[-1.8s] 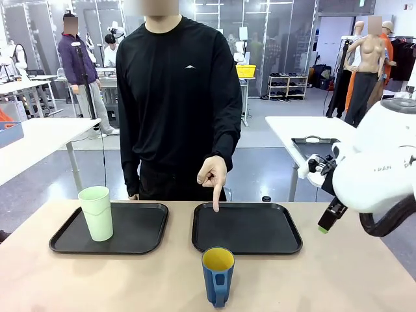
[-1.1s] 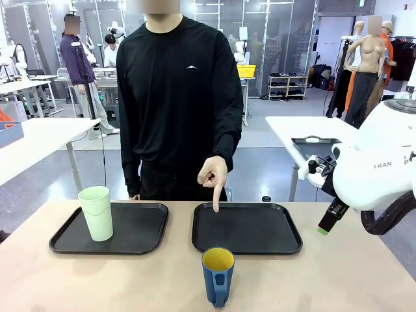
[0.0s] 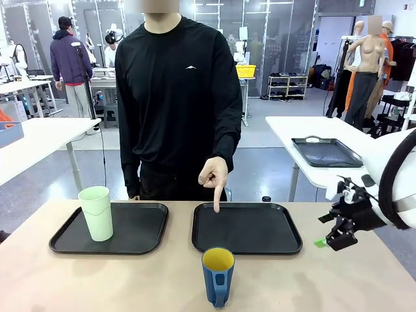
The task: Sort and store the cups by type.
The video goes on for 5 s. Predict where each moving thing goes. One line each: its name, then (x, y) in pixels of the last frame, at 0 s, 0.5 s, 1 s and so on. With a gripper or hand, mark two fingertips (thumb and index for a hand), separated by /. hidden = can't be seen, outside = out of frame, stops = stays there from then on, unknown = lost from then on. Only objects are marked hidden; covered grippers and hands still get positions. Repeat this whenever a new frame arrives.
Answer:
human hand on the right: (200, 183)/(217, 212) (200, 183)/(217, 211) (201, 183)/(217, 211) (202, 182)/(218, 211) (200, 181)/(216, 210) (199, 182)/(214, 211) (199, 183)/(213, 212) (198, 183)/(213, 212) (198, 183)/(211, 211) (196, 181)/(204, 205) (194, 179)/(196, 199)
robot's right gripper: (322, 222)/(317, 243) (307, 234)/(306, 259) (298, 238)/(303, 263) (299, 241)/(305, 266) (270, 247)/(281, 273) (242, 252)/(254, 278) (224, 255)/(235, 281) (217, 259)/(227, 285) (210, 263)/(222, 289) (205, 263)/(215, 289) (202, 269)/(208, 284)

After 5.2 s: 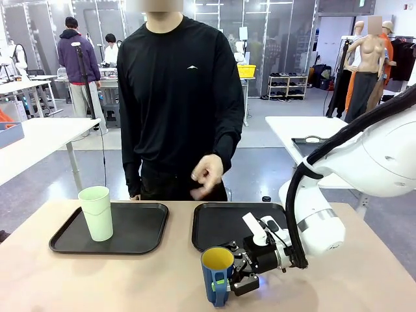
blue mug with yellow interior: (218, 275) (221, 267) (236, 242) (257, 205) (258, 201) (259, 197) (255, 201) (252, 206) (250, 209) (249, 212) (248, 213)
human hand on the right: (194, 179)/(193, 197) (217, 188)/(221, 191) (227, 198)/(231, 199) stops
robot's right gripper: (202, 272)/(205, 282) (204, 263)/(212, 284) (223, 231)/(230, 250) (243, 196)/(249, 213) (245, 185)/(250, 200) (245, 187)/(250, 201) (243, 195)/(247, 210) (241, 198)/(244, 211) (239, 201)/(242, 213) (240, 204)/(243, 217) (240, 204)/(244, 217)

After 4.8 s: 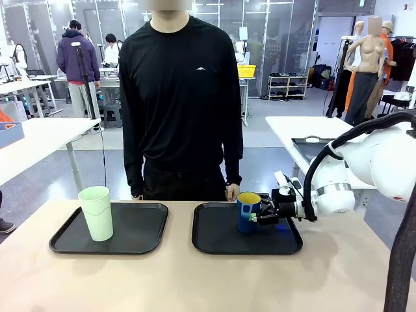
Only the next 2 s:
robot's right gripper: (240, 204)/(243, 217) (243, 205)/(246, 218) (251, 207)/(255, 220) (269, 206)/(272, 218) (273, 205)/(276, 217)

